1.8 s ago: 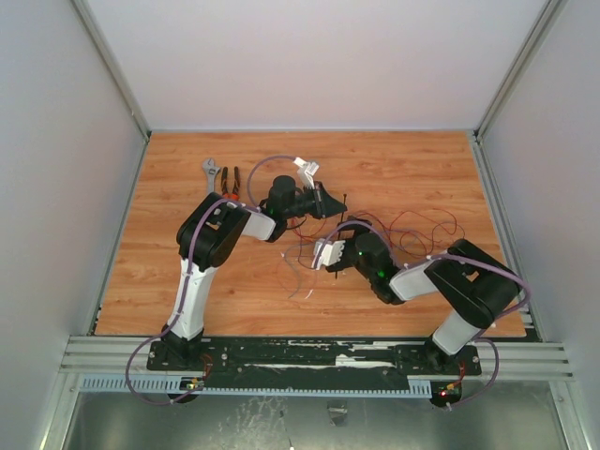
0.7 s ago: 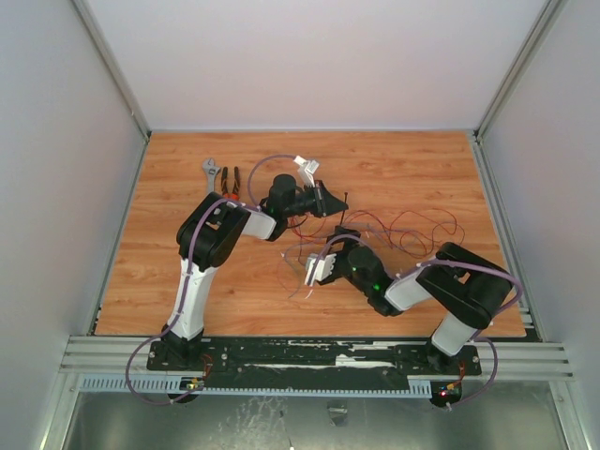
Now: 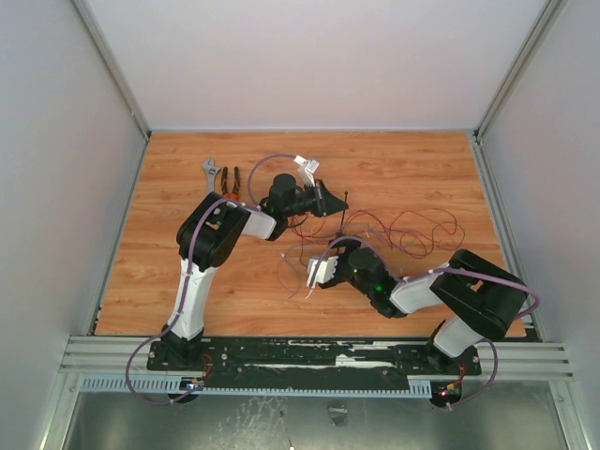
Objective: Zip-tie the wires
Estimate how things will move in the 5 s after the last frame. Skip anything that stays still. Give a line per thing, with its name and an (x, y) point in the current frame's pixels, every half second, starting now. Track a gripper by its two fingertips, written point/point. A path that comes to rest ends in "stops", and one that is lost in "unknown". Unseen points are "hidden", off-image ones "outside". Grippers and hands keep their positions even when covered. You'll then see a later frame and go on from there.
right gripper: (337, 234)/(347, 236) (350, 226)/(360, 228) (352, 221)/(363, 223) (352, 225)/(362, 227) (352, 220)/(362, 222) (346, 221)/(356, 224) (342, 227)/(352, 230) (344, 230)/(353, 232) (353, 229)/(362, 233) (358, 225)/(366, 229) (357, 221)/(364, 225)

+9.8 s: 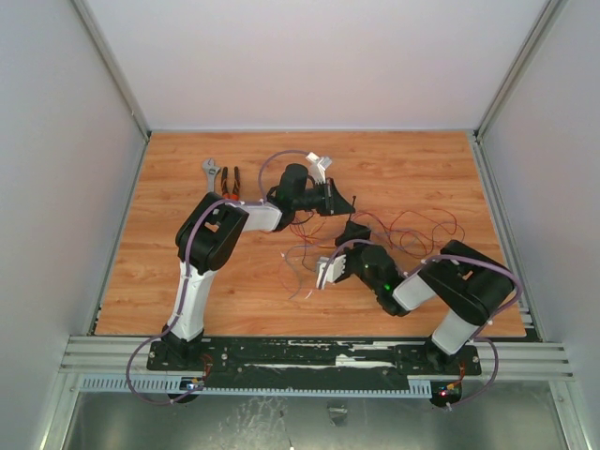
black zip tie: (346, 235) (346, 235) (345, 234) (344, 234) (343, 233) (342, 233) (346, 231) (349, 222) stops
right gripper: (347, 220)/(352, 222) (344, 219)/(350, 221) (340, 221)/(345, 222) (335, 226)/(339, 227) (334, 235)/(338, 236) (330, 244)/(333, 243) (330, 259)/(332, 261) (335, 240)/(336, 242) (341, 237)/(342, 239) (345, 235)/(346, 237) (346, 234)/(347, 236)

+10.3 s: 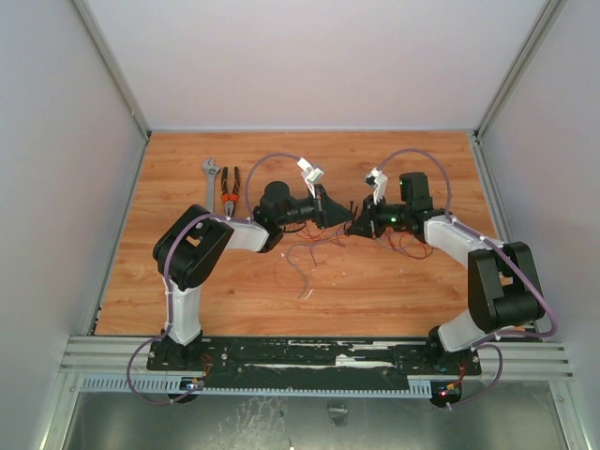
black zip tie: (350, 220) (350, 220) (350, 220) (352, 221) (350, 224) (347, 224) (344, 224) (342, 227) (340, 229) (339, 231) (337, 235)
left gripper: (353, 216)/(353, 217) (353, 216)/(353, 217) (353, 216)/(353, 217) (353, 216)/(353, 217) (352, 216)/(352, 217) (349, 210)/(349, 213) (346, 208)/(346, 211) (344, 211)/(344, 214) (341, 214)/(341, 216) stops
right gripper: (344, 232)/(344, 233) (344, 233)/(344, 234) (345, 233)/(345, 235) (348, 232)/(348, 233) (348, 235)/(348, 237) (345, 237)/(345, 239) (341, 239)/(341, 241) (339, 241)/(339, 242) (338, 242)/(338, 244) (337, 245)/(337, 247) (335, 250)/(335, 252)

